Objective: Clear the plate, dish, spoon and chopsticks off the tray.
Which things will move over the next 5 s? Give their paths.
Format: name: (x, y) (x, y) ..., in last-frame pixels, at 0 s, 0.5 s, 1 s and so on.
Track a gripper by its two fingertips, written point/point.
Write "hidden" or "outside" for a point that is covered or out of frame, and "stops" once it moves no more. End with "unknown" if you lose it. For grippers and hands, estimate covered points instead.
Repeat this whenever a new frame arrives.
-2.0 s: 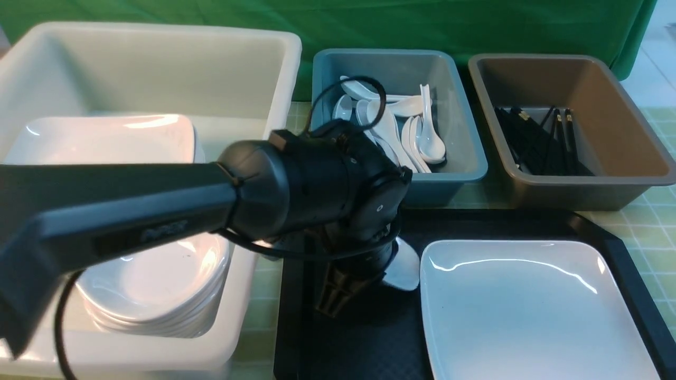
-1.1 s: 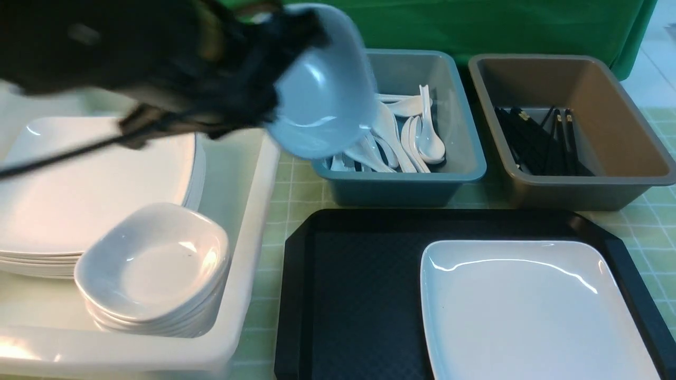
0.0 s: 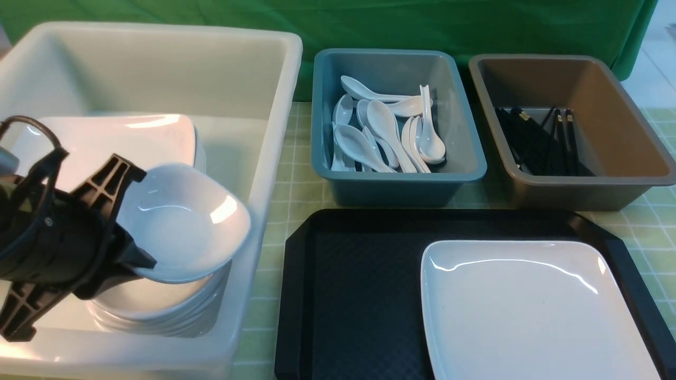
small white dish: (182, 223) (171, 238) (157, 247) (151, 238) (151, 246) (151, 255) stops
white square plate: (534, 319) (534, 319) (534, 319) (534, 319) (534, 319) (534, 319) (534, 319) (534, 319) (534, 319) (538, 319) (548, 309)
robot's left gripper: (137, 261)/(140, 257) (121, 279)/(128, 271) (97, 285)/(132, 250) (83, 263)/(130, 230) (69, 285)/(121, 256) (85, 148)/(98, 141) (306, 209)/(306, 209) (433, 357)/(438, 357) (421, 339)/(453, 335) (423, 332)/(454, 328) (442, 326)/(454, 323)

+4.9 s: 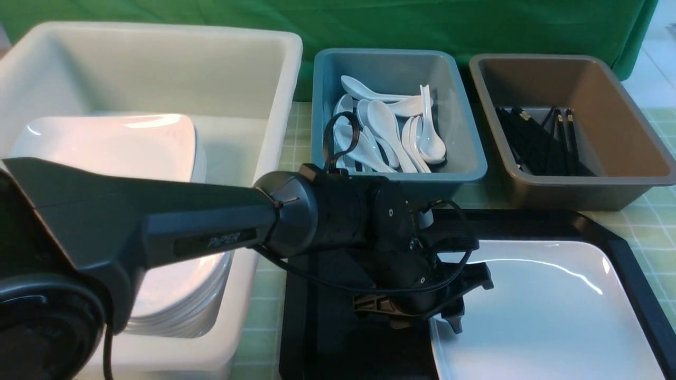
white square plate: (543, 319) (566, 269) (467, 160) (203, 62) (62, 94) (67, 156) (77, 180) (84, 183) (90, 176) stops
robot's left gripper: (436, 328)/(459, 323) (465, 255)/(468, 255) (416, 114)/(419, 112) (10, 22)/(12, 19) outside outside outside outside outside outside outside

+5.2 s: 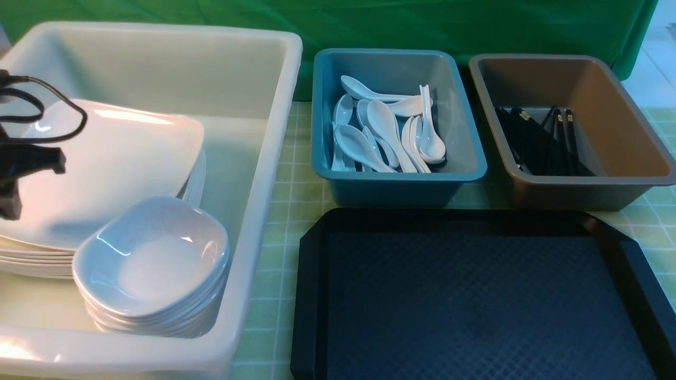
robot's left gripper: (8, 205)/(8, 205) (22, 234)/(23, 234) (10, 198)/(10, 198) (23, 212)/(23, 212) outside (25, 130)/(25, 130) (40, 120)/(40, 120) (43, 132)/(43, 132) (45, 155)/(45, 155) (46, 153)/(46, 153) (40, 158)/(40, 158)

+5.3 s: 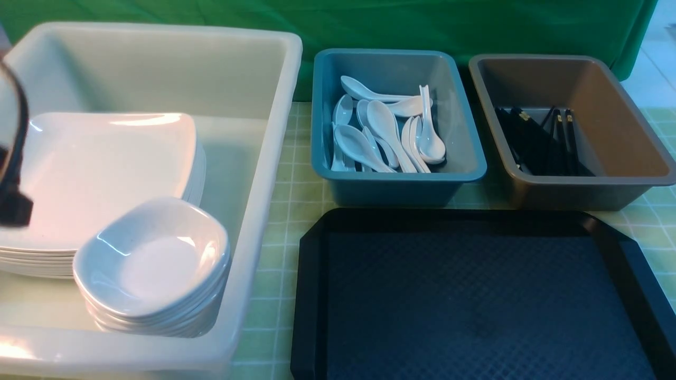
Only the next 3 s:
robot's left gripper: (16, 205)/(16, 205) (23, 253)/(23, 253) outside outside outside outside outside

